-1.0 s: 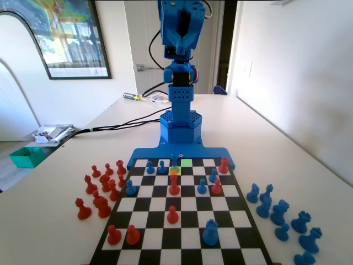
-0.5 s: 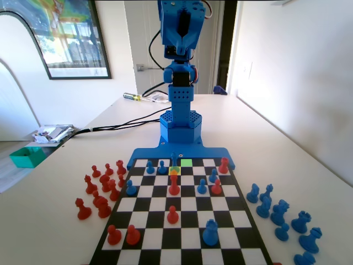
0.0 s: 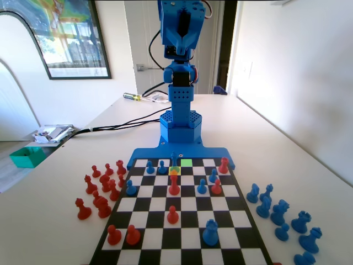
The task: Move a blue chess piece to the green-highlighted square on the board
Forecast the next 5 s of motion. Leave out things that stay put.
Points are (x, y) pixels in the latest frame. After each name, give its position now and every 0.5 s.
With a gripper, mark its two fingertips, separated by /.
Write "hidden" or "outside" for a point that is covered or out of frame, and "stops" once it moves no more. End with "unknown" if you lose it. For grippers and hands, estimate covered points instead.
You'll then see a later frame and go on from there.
gripper: (178, 65)/(178, 65) (184, 51)/(184, 51) (182, 76)/(182, 76) (178, 121)/(179, 120) (170, 154)/(175, 149) (171, 161)/(177, 156) (172, 165)/(178, 160) (172, 169)/(177, 164) (172, 172)/(177, 167) (173, 173)/(175, 171) (176, 163)/(178, 161)

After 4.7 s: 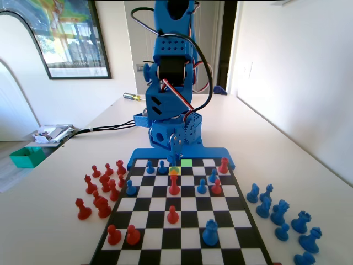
blue king chess piece: (174, 164) (179, 161) (183, 158) (188, 155) stops
gripper: (173, 173)/(174, 171) (181, 158)/(182, 157) (186, 161)/(187, 159) (187, 162)/(188, 161) (188, 166)/(190, 164) (189, 166)/(192, 163) (192, 158)/(196, 155) (196, 126)/(201, 125) (181, 76)/(181, 76) (176, 68)/(176, 68) (177, 66)/(177, 66)

